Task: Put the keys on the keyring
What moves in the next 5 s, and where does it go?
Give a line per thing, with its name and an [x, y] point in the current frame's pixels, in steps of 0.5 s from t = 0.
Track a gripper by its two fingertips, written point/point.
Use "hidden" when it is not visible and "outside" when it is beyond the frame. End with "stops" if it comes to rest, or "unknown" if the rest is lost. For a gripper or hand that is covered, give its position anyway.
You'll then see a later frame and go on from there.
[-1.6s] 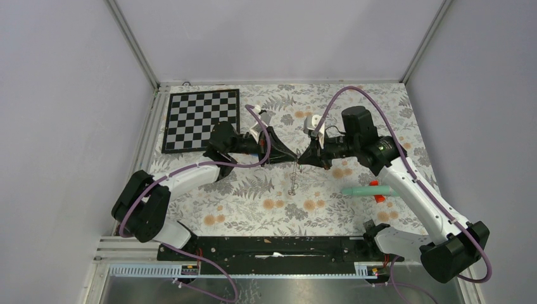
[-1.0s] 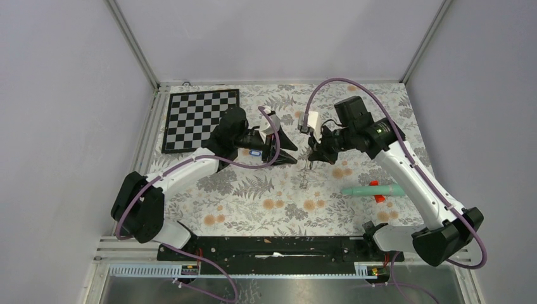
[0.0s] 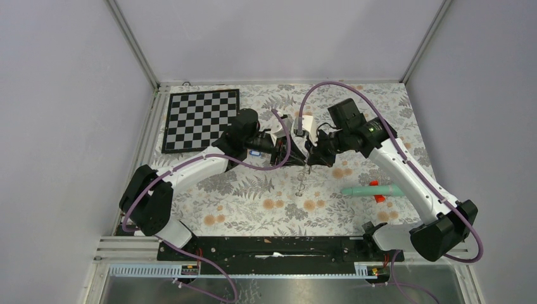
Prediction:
robot's left gripper: [306, 159]/[306, 163] [306, 159]/[306, 162] [306, 161]/[306, 161] [302, 158]/[302, 158] [300, 160]/[300, 160] [300, 161]/[300, 161] [300, 162]/[300, 162] [300, 162]/[300, 162] [300, 161]/[300, 161] [299, 161]/[299, 161] [298, 152]/[297, 161]

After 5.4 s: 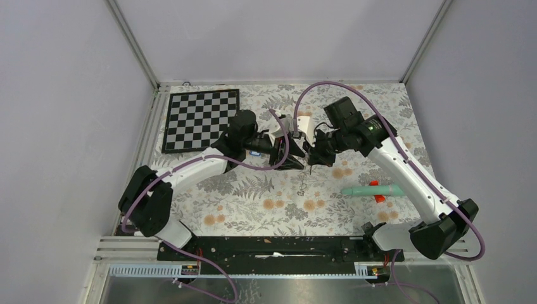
large metal keyring: [305, 175] [305, 175] [303, 177] [300, 179] [296, 180] [293, 181] [295, 182] [296, 182] [298, 179] stops
robot's left gripper: [305, 156]/[304, 166] [307, 157]/[307, 161] [307, 162]/[307, 162] [301, 164]/[301, 164] [300, 166]/[300, 166] [298, 168]/[298, 168] [299, 168]/[299, 168] [299, 168]/[299, 168] [299, 168]/[299, 168] [301, 154]/[300, 162] [306, 161]/[305, 164]
robot's right gripper: [309, 162]/[309, 162] [308, 163]/[308, 163] [308, 164]/[308, 164] [307, 172]/[309, 162] [303, 172]/[303, 170] [300, 176]/[300, 169] [302, 172]/[302, 165] [300, 172]/[300, 167] [300, 169]/[300, 169] [306, 165]/[306, 165] [306, 164]/[306, 164]

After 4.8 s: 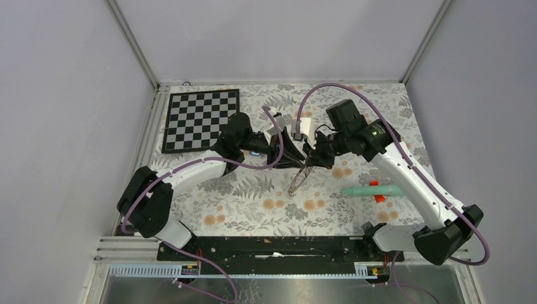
large metal keyring: [300, 176] [300, 176] [297, 178] [297, 178] [293, 178] [288, 178] [290, 179] [294, 181] [294, 185] stops
robot's left gripper: [305, 158]/[304, 165] [305, 162]/[305, 163] [301, 163]/[301, 163] [301, 162]/[301, 162] [300, 163]/[300, 163] [299, 163]/[299, 163] [298, 165]/[298, 165] [298, 166]/[298, 166] [295, 170]/[295, 170] stops
robot's right gripper: [306, 164]/[306, 164] [306, 164]/[306, 164] [306, 169]/[308, 158] [302, 171]/[303, 168] [300, 170]/[300, 170] [298, 171]/[298, 171] [299, 171]/[299, 171] [301, 173]/[301, 173] [305, 173]/[305, 173] [303, 189]/[305, 174] [299, 188]/[300, 171]

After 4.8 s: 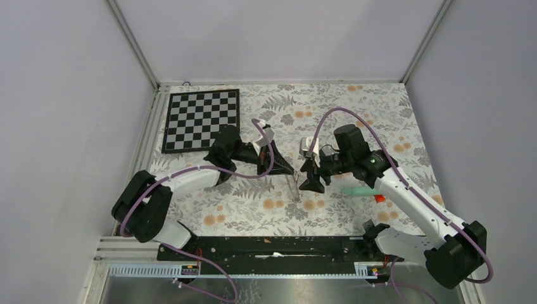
robot's left gripper: [294, 172]/[294, 172] [298, 170]/[298, 171] [312, 180]/[312, 180] [312, 190]/[313, 194] [302, 171]/[305, 191] [278, 154]/[286, 171] [279, 147]/[286, 157] [279, 154]/[286, 162] [270, 173]/[275, 177] stops
robot's right gripper: [299, 187]/[300, 171] [308, 182]/[311, 165] [323, 179]/[330, 163] [326, 179]/[335, 164] [327, 179]/[335, 164] [322, 175]/[330, 161] stops

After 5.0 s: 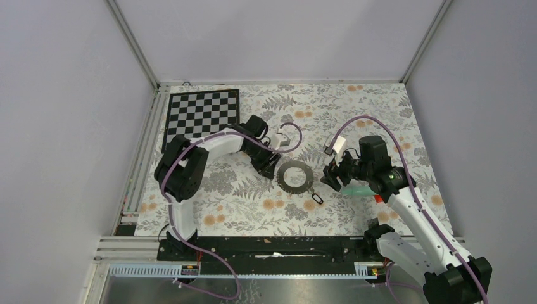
large metal keyring: [294, 177] [294, 177] [294, 177] [293, 176] [285, 172] [305, 171] [300, 176] [297, 176] [305, 176] [305, 176] [301, 181]
key with black tag: [316, 197] [316, 197] [316, 197] [315, 197] hidden [320, 188] [297, 205] [289, 196] [312, 193] [308, 198] [300, 202]
robot's left gripper: [269, 172]/[273, 178] [271, 172]/[272, 180] [276, 172]/[276, 177] [275, 174]/[275, 174] [289, 163]/[289, 163] [299, 161]/[299, 161] [301, 161]/[301, 161] [302, 163]/[302, 163] [303, 162]/[302, 163] [299, 156]/[298, 166] [303, 165]/[302, 172]
robot's right gripper: [321, 179]/[329, 165] [321, 180]/[329, 165] [321, 180]/[329, 166] [320, 181]/[328, 166] [312, 169]/[317, 152] [304, 164]/[306, 152] [304, 164]/[306, 155] [303, 162]/[304, 157] [303, 161]/[303, 161] [307, 166]/[307, 166] [307, 166]/[307, 166]

